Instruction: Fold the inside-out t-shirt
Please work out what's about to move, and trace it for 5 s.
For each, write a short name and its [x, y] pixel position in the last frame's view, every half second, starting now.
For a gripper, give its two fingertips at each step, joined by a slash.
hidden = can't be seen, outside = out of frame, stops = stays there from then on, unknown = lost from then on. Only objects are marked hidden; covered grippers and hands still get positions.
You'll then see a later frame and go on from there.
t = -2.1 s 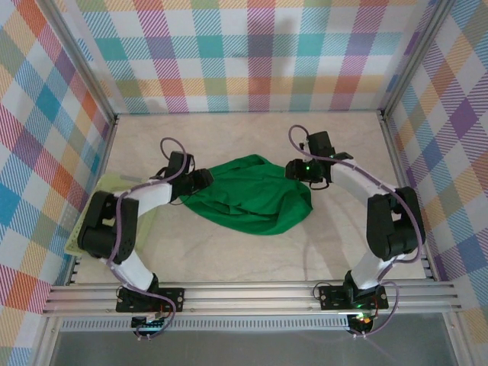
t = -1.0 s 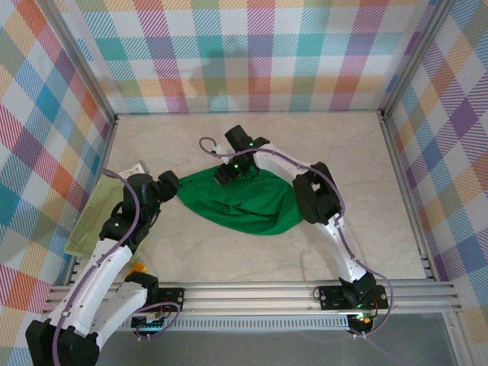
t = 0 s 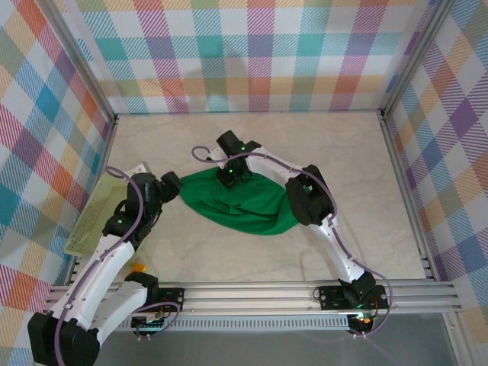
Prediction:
green t-shirt: [250, 195] [250, 195] [250, 195] [250, 195] [250, 195] [251, 195] [254, 195] [269, 196] [276, 195] [278, 194] [302, 161]
robot's left gripper: [154, 187]/[171, 176] [163, 191]/[180, 182] [163, 191]/[180, 181] [163, 191]/[180, 181] [163, 191]/[180, 181] [166, 192]/[183, 183] [168, 189]/[184, 182] [184, 188]/[198, 184] [192, 198]/[202, 195] [201, 197]/[201, 197] [179, 112]/[179, 112]
robot's right gripper: [221, 180]/[222, 179] [224, 171]/[228, 166] [221, 182]/[227, 176] [220, 181]/[225, 176] [222, 179]/[222, 178] [230, 176]/[230, 175] [295, 160]/[295, 160] [358, 166]/[358, 166] [353, 168]/[353, 168] [361, 158]/[361, 158] [422, 112]/[422, 112]

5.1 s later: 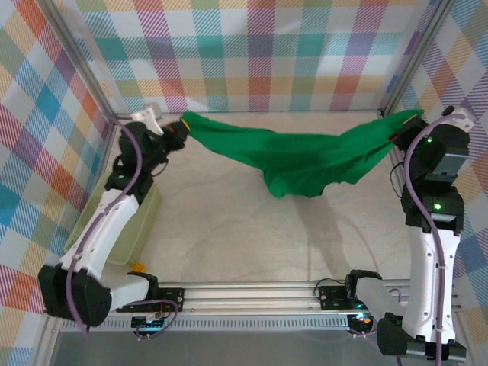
green t-shirt: [307, 155] [293, 187] [292, 188] [292, 188] [294, 189] stops
robot's left gripper: [186, 124]/[186, 124] [202, 196]/[205, 194] [194, 199]/[211, 197] [197, 199]/[212, 198] [180, 196]/[189, 194] [190, 191]/[194, 190] [198, 187]/[204, 185] [218, 201]/[235, 204] [196, 207]/[206, 208] [205, 201]/[220, 203] [233, 193]/[248, 199]
robot's right gripper: [415, 118]/[416, 118] [374, 162]/[375, 163] [379, 161]/[379, 161] [380, 161]/[380, 161] [390, 168]/[391, 169] [396, 171]/[397, 171] [405, 174]/[406, 174] [402, 173]/[402, 173] [406, 174]/[407, 175] stops

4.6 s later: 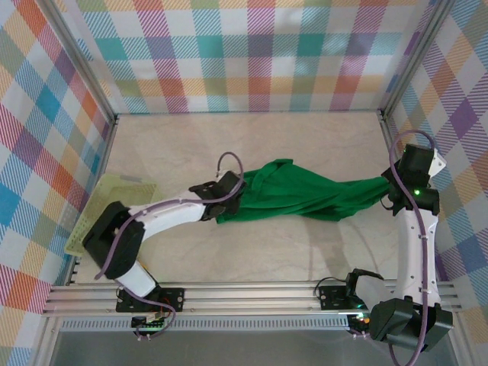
green t-shirt: [293, 193] [293, 193] [292, 194] [292, 195] [292, 195] [292, 195] [292, 195] [292, 195] [291, 183] [288, 164] [281, 175]
robot's left gripper: [215, 196]/[232, 199] [230, 195]/[242, 198] [202, 201]/[210, 201] [227, 198]/[244, 204] [234, 202]/[248, 208] [233, 205]/[246, 211] [221, 199]/[224, 200] [228, 201]/[240, 206] [234, 202]/[234, 202] [187, 124]/[187, 124] [202, 195]/[202, 195]
robot's right gripper: [406, 174]/[406, 175] [406, 176]/[407, 177] [408, 177]/[408, 178] [405, 177]/[406, 178] [405, 177]/[405, 177] [403, 177]/[404, 177] [403, 177]/[404, 177] [403, 177]/[404, 177] [403, 177]/[404, 177] [400, 126]/[401, 126] [372, 161]/[372, 161]

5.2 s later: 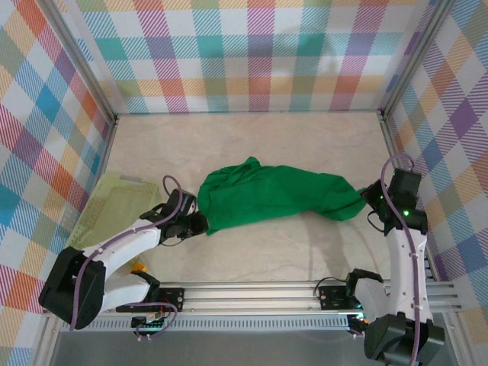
green t-shirt: [277, 193] [276, 195] [276, 195] [276, 195] [276, 194] [276, 194] [276, 194] [277, 191] [282, 162] [286, 142] [312, 174]
robot's left gripper: [201, 226]/[205, 225] [202, 204]/[218, 202] [208, 206]/[220, 205] [212, 202]/[219, 201] [212, 203]/[217, 202] [211, 202]/[217, 201] [212, 201]/[215, 201] [214, 192]/[214, 192] [187, 132]/[187, 132] [114, 84]/[114, 84] [152, 134]/[152, 134]
robot's right gripper: [372, 191]/[373, 191] [371, 200]/[372, 201] [371, 200]/[371, 200] [370, 199]/[371, 199] [370, 199]/[370, 199] [369, 199]/[369, 199] [368, 199]/[369, 199] [371, 194]/[372, 194] [406, 132]/[407, 132] [454, 75]/[455, 76] [449, 110]/[450, 110]

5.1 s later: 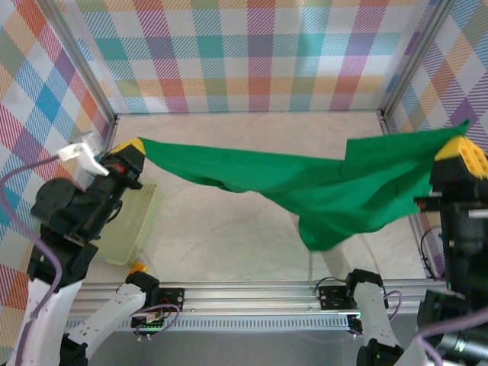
green t-shirt: [319, 181] [302, 196] [284, 198] [281, 198] [281, 197] [281, 197] [279, 182] [278, 172] stops
robot's left gripper: [141, 138]/[141, 138] [155, 131]/[155, 131] [190, 135]/[190, 135] [193, 131]/[197, 130] [173, 142]/[191, 136] [206, 180]/[225, 176] [211, 185]/[228, 179] [202, 183]/[223, 178] [212, 209]/[229, 203] [224, 203]/[228, 202] [217, 193]/[217, 193]
robot's right gripper: [458, 133]/[459, 133] [460, 108]/[461, 108] [357, 105]/[358, 105] [326, 111]/[327, 111] [325, 103]/[343, 111] [309, 170]/[327, 180] [299, 170]/[315, 181] [303, 165]/[320, 174] [290, 200]/[310, 204] [290, 213]/[311, 216] [309, 215]/[310, 215]

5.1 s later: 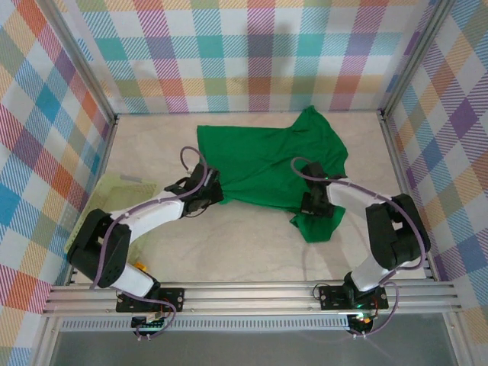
green t-shirt: [278, 169] [277, 159] [277, 157] [277, 156] [277, 156] [278, 156] [278, 156] [279, 154] [281, 151] stops
robot's left gripper: [215, 192]/[215, 192] [207, 166]/[214, 164] [207, 175]/[223, 171] [230, 185]/[241, 183] [199, 190]/[201, 190] [228, 180]/[239, 178] [229, 187]/[238, 186] [228, 191]/[229, 191] [191, 157]/[191, 157] [195, 134]/[195, 134] [194, 152]/[195, 152]
robot's right gripper: [313, 212]/[314, 212] [321, 172]/[322, 172] [312, 156]/[313, 156] [316, 155]/[317, 156] [330, 153]/[330, 153] [323, 150]/[323, 150] [322, 151]/[322, 151] [328, 152]/[328, 152] [336, 144]/[337, 145] [333, 136]/[333, 137] [317, 147]/[318, 147]

